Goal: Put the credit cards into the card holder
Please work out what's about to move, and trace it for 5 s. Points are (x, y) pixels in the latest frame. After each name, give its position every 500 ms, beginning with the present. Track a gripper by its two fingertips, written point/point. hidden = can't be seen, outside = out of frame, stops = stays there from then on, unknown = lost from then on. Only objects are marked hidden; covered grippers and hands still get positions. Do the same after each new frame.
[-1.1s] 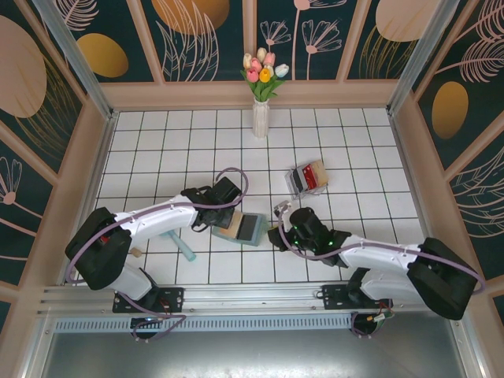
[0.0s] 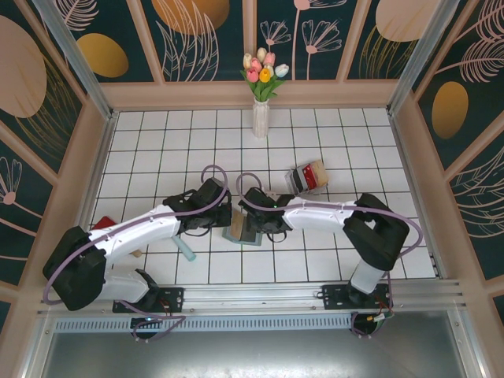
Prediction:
green card holder: (243, 227) (244, 227) (245, 227) (252, 227) (256, 227) (258, 227) stops
robot's left gripper: (227, 216)/(227, 216) (227, 217)/(227, 217) (227, 216)/(227, 216) (238, 214)/(239, 214) (260, 223)/(271, 221) (243, 209)/(254, 206) (239, 227)/(249, 225) (245, 227)/(254, 225) stops
robot's right gripper: (254, 223)/(268, 224) (260, 222)/(270, 222) (274, 225)/(279, 225) (274, 222)/(274, 222) (278, 219)/(279, 219) (277, 218)/(277, 218) (275, 218)/(275, 218) (268, 220)/(269, 220) (263, 221)/(265, 222) (263, 213)/(270, 216) (270, 219)/(270, 220)

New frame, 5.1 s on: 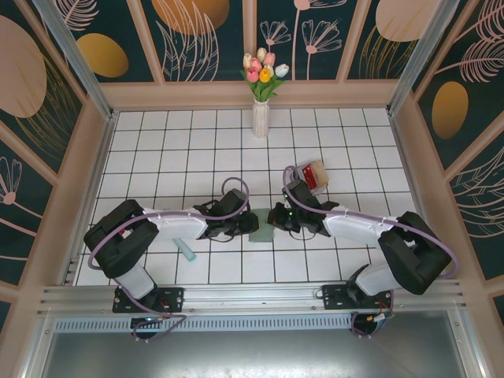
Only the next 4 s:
robot's left gripper: (248, 227)/(256, 225) (248, 227)/(256, 225) (248, 227)/(256, 225) (249, 226)/(255, 225) (249, 226)/(254, 225) (241, 224)/(248, 223) (199, 197)/(225, 190) (121, 189)/(149, 176) (131, 178)/(159, 171)
robot's right gripper: (269, 220)/(270, 220) (267, 221)/(268, 221) (267, 223)/(267, 223) (264, 222)/(265, 222) (264, 222)/(265, 222) (265, 211)/(269, 212) (324, 165)/(352, 174) (352, 184)/(378, 193) (342, 175)/(369, 180)

